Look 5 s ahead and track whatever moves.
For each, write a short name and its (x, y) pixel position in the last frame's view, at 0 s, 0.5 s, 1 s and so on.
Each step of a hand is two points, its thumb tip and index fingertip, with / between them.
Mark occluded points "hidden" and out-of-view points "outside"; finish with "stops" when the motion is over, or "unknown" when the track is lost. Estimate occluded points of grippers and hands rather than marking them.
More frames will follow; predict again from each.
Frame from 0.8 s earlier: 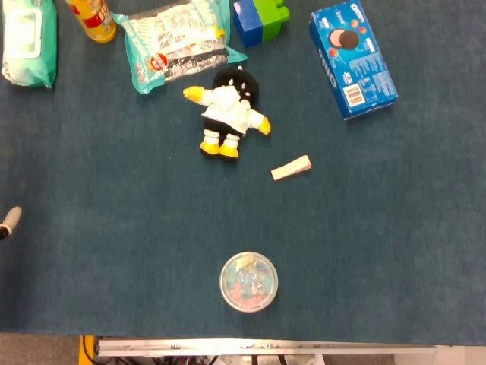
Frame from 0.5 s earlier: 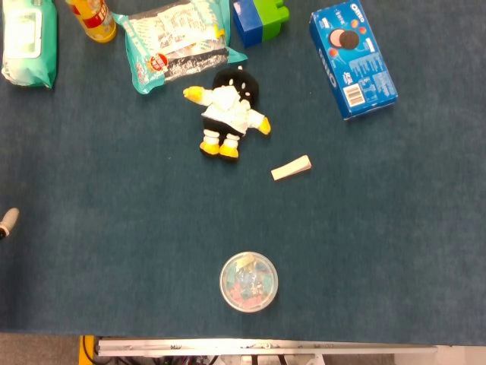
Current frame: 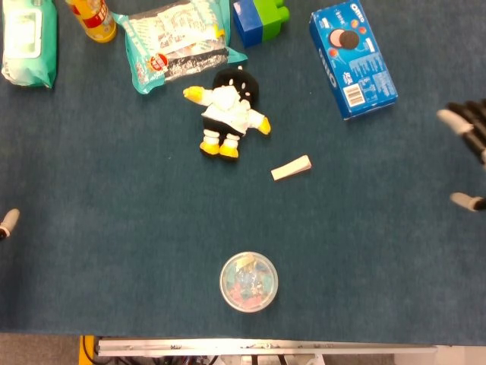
left robot hand: (16, 211)/(0, 147) (13, 212)/(0, 148) (9, 213)/(0, 149) (4, 213)/(0, 149) (1, 214)/(0, 150) outside outside outside outside outside outside
right robot hand: (453, 197)/(440, 113) (359, 192)/(337, 115) (277, 189)/(249, 118) (243, 184)/(215, 114) (237, 183)/(208, 115) (232, 177)/(202, 108) (227, 171)/(196, 102) (229, 176)/(198, 110) (229, 177)/(198, 111) (230, 173)/(199, 105) (236, 170)/(205, 101)

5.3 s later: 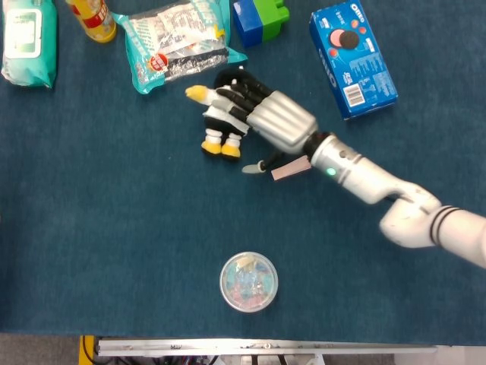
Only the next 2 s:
left robot hand: outside (3, 213)/(0, 149) (12, 209)/(0, 145) (16, 210)/(0, 146) (17, 211)/(0, 147)
right robot hand: (244, 170)/(213, 102) (327, 157)/(299, 80) (452, 154)/(434, 69) outside outside

